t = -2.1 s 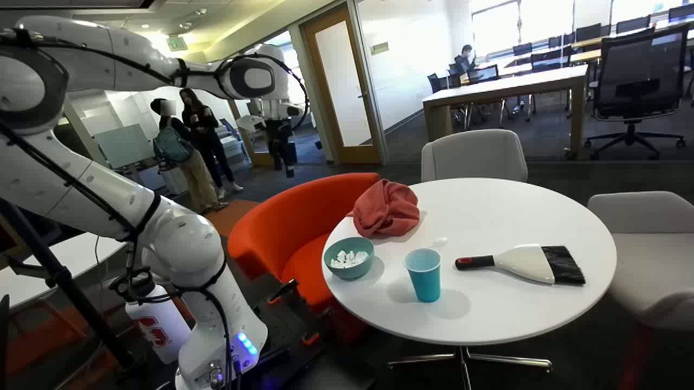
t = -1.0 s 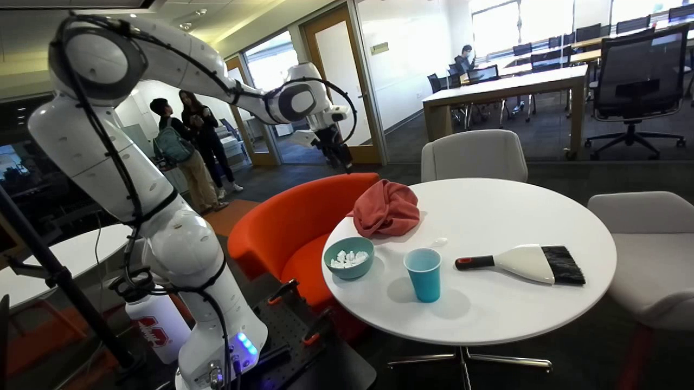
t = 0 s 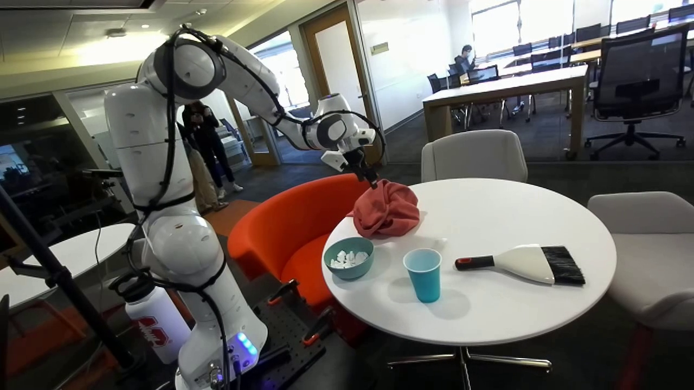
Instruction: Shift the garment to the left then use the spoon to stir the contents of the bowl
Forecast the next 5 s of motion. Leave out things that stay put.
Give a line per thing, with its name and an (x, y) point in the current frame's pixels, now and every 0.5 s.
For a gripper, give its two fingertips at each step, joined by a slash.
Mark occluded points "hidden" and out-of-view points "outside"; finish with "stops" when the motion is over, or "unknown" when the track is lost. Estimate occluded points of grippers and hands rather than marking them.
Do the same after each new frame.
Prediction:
red garment: (386, 209) (387, 209) (388, 210) (390, 210) (404, 207) (427, 206) (451, 205) (458, 206) stops
gripper: (375, 187)/(363, 180) (388, 196)/(375, 189) (393, 200)/(386, 196) (400, 195)/(398, 194) (434, 188)/(433, 186) (465, 184)/(463, 183) (492, 181)/(491, 179) (458, 164)/(451, 156) (419, 162)/(413, 157) (395, 187)/(390, 183) (389, 192)/(385, 188)

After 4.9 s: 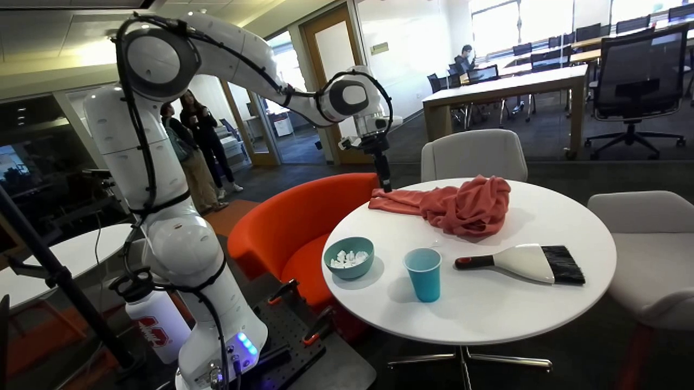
gripper: (389, 192)/(385, 187) (400, 205)/(397, 198) (409, 222)/(405, 212) (410, 224)/(406, 213) (410, 238)/(404, 225) (412, 247)/(407, 233) (422, 247)/(413, 235) (423, 252)/(413, 240) (421, 253)/(412, 241) (423, 255)/(415, 244) (423, 253)/(421, 249)

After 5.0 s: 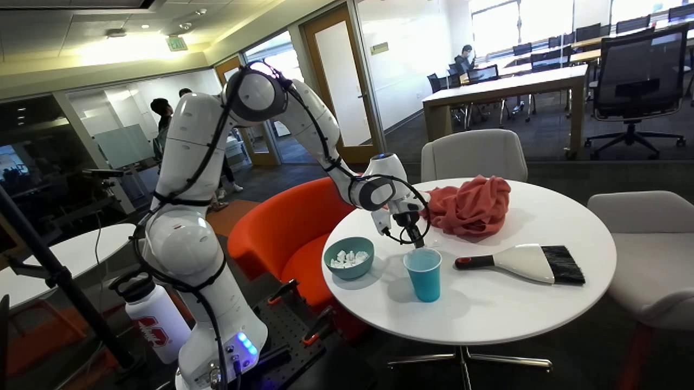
white plastic spoon: (429, 245) (429, 243) (408, 221) (392, 210) (379, 210) (361, 211) (342, 213) (337, 219) (336, 227) (333, 236) (330, 244)
gripper: (423, 253)/(421, 249) (422, 247)/(421, 247) (400, 221)/(400, 221) (380, 211)/(380, 210) (372, 203)/(372, 202) (349, 192)/(349, 191) (331, 201)/(332, 200) (333, 216)/(334, 215) (330, 220)/(330, 220) (328, 228)/(328, 227) (323, 240)/(323, 239)

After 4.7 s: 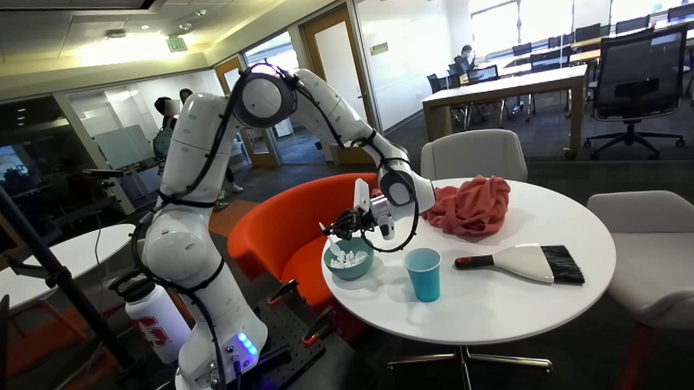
white plastic spoon: (331, 241) (330, 248) (338, 252) (348, 249) (347, 242) (346, 235) (341, 228) (334, 227) (338, 234) (343, 242) (350, 244)
teal bowl of white pieces: (349, 258) (349, 258) (349, 258) (356, 253) (358, 251) (358, 249) (359, 248) stops
gripper: (325, 234)/(325, 233) (323, 244)/(323, 243) (334, 253)/(334, 252) (344, 248)/(344, 247) (348, 237)/(348, 237) (349, 228)/(349, 227) (334, 225)/(334, 224) (326, 222)/(326, 221) (330, 229)/(330, 228) (334, 239)/(334, 238) (343, 241)/(343, 240)

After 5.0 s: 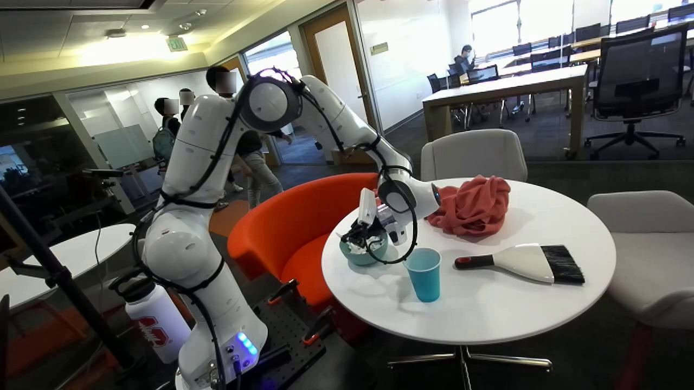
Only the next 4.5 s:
white plastic spoon: (350, 244) (355, 242) (353, 237) (349, 231) (349, 226) (355, 218) (384, 207) (410, 217) (417, 225) (418, 230)
gripper: (343, 241)/(343, 240) (349, 238)/(349, 237) (356, 236)/(356, 235) (345, 231)/(346, 230) (342, 229)/(342, 228) (347, 220)/(347, 219) (372, 202)/(372, 201) (406, 218)/(406, 217) (416, 239)/(417, 237) (413, 237)/(419, 224)

